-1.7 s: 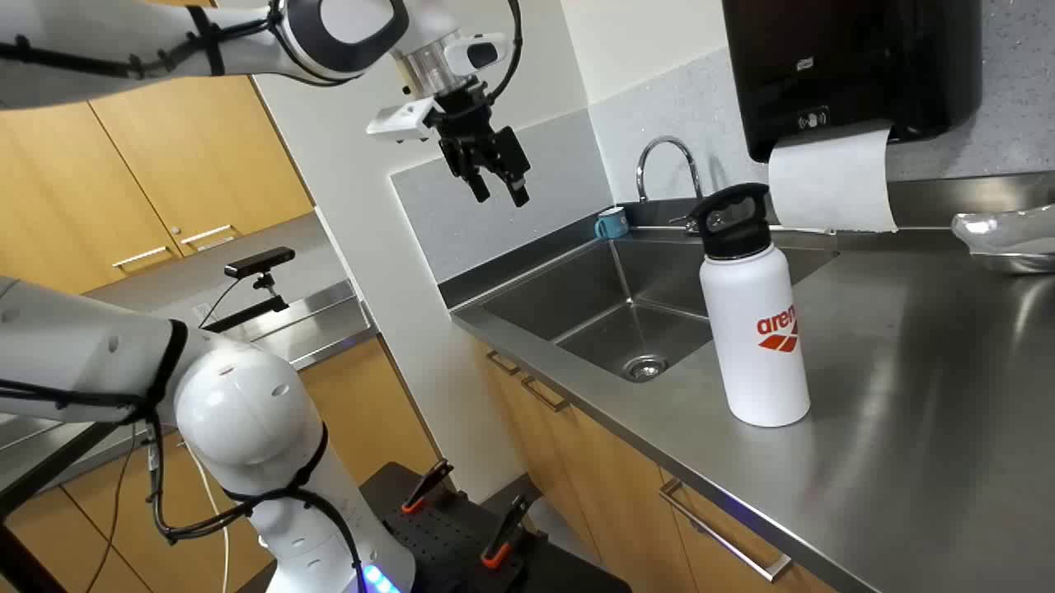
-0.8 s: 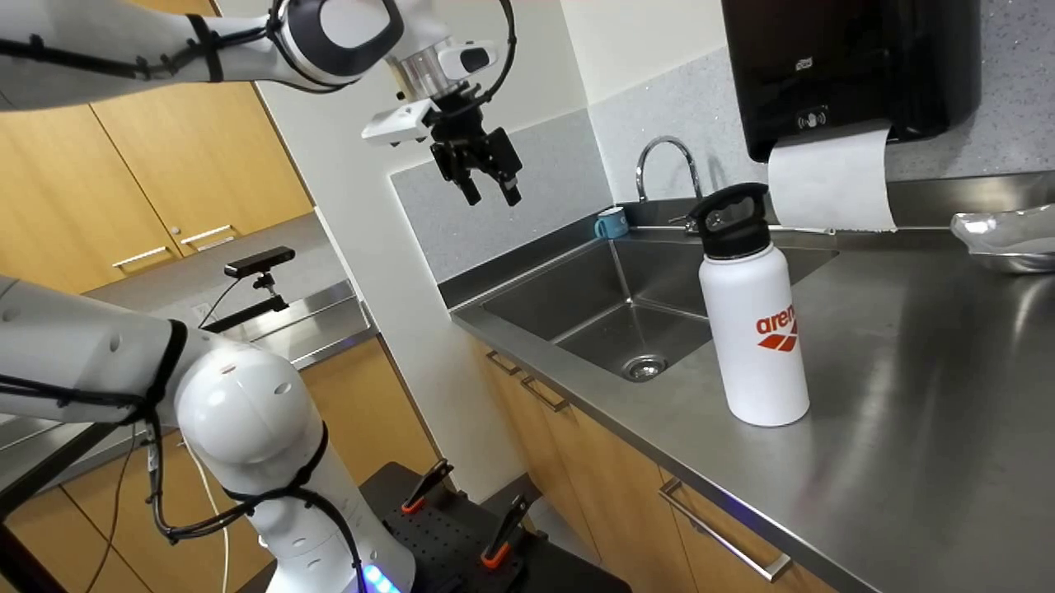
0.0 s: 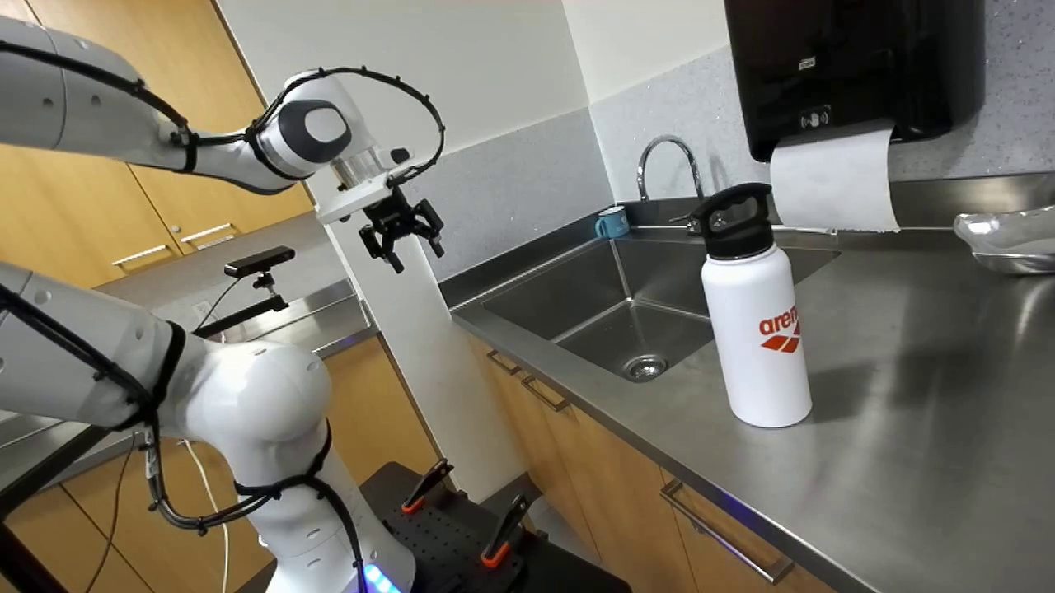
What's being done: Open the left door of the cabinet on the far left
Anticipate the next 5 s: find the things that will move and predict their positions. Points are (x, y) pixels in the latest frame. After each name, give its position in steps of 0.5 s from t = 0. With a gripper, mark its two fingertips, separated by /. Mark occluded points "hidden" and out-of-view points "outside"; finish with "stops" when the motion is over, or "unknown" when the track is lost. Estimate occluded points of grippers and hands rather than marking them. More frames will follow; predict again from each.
gripper: (440, 255)/(403, 270) (428, 278)/(390, 296) (418, 294)/(384, 314) (415, 330)/(389, 354) (434, 345)/(416, 369) (450, 356)/(439, 381) (450, 358)/(441, 383) (462, 363)/(457, 391) (476, 364)/(479, 395) (479, 354)/(488, 384) (487, 352)/(497, 382)

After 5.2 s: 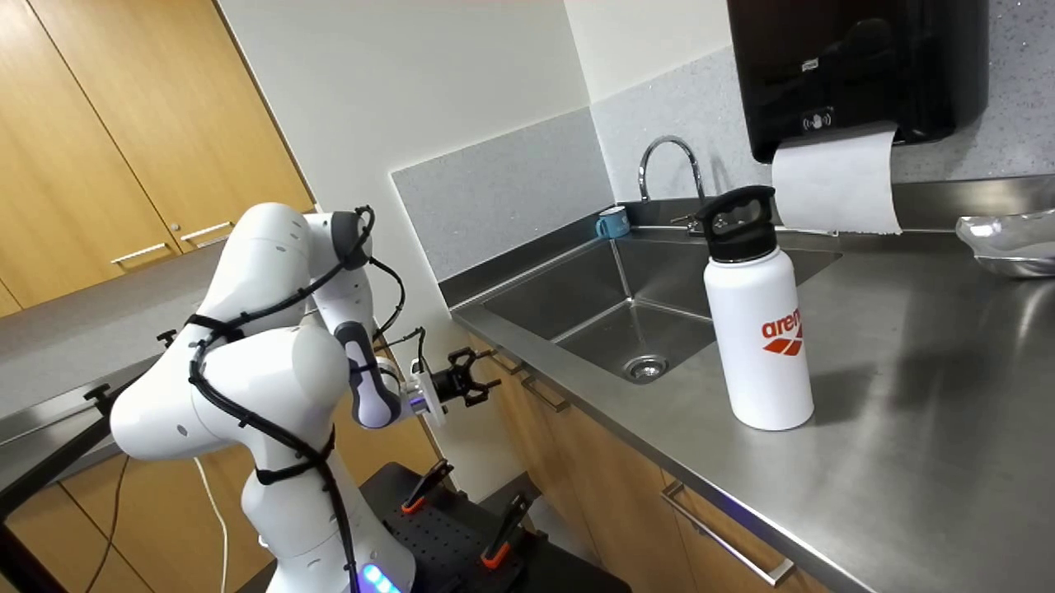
wooden cabinet door: (527, 433) (527, 433) (527, 433) (527, 433) (526, 434) (515, 435) (499, 436) (476, 437) (461, 437) (455, 437) (450, 435)
gripper: (491, 354)/(500, 381) (500, 360)/(505, 376) (504, 359)/(509, 373) (507, 365)/(508, 369) (503, 366)/(505, 370) (486, 375)/(487, 379) (463, 383)/(464, 387) (424, 393)/(425, 397) (414, 373)/(410, 390) (400, 364)/(384, 387) (373, 349)/(355, 373)

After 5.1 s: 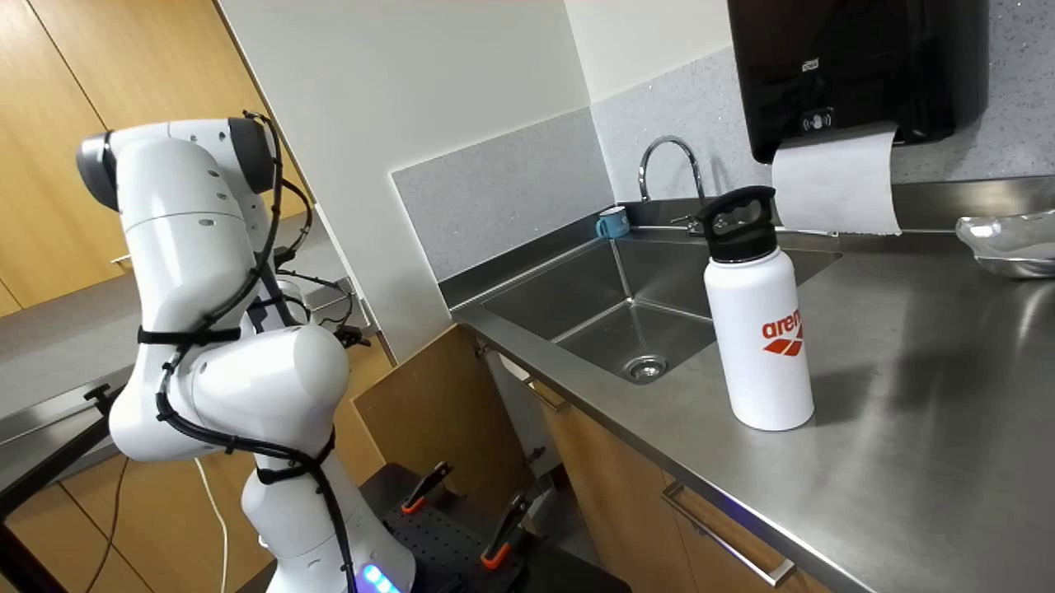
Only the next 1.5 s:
gripper: (367, 345)/(349, 369) (358, 333)/(337, 356) (367, 325)/(343, 349) (372, 323)/(346, 347)

